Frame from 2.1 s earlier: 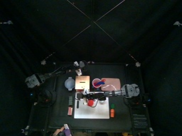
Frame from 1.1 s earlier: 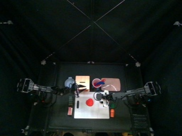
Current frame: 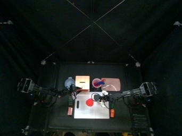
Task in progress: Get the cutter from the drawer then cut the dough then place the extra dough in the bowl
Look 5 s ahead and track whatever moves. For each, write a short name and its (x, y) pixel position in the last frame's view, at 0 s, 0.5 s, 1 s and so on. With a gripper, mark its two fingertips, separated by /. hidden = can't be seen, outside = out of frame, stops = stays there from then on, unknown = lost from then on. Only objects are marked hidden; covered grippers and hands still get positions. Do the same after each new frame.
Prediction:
round metal cutter: (101, 99) (92, 99) (90, 101) stops
left gripper: (82, 88)/(81, 91) (80, 88)/(79, 91) (78, 88)/(77, 91) (79, 89)/(78, 92) (80, 91)/(79, 93) (82, 93)/(81, 94) (86, 97)/(85, 99) (87, 100)/(86, 102) (87, 100)/(87, 102) (88, 100)/(87, 104) (88, 98)/(88, 104)
right gripper: (100, 97)/(101, 102) (92, 97)/(92, 101) (90, 98)/(91, 103) (90, 98)/(91, 103) (90, 98)/(91, 104) (90, 98)/(91, 104) (91, 98)/(93, 103) (91, 99)/(93, 103) stops

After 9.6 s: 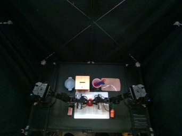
right gripper: (91, 102)/(91, 103) (90, 102)/(91, 103) (89, 102)/(90, 103) (90, 102)/(90, 104) (90, 101)/(90, 104) (90, 100)/(90, 105) (89, 99)/(89, 104) stops

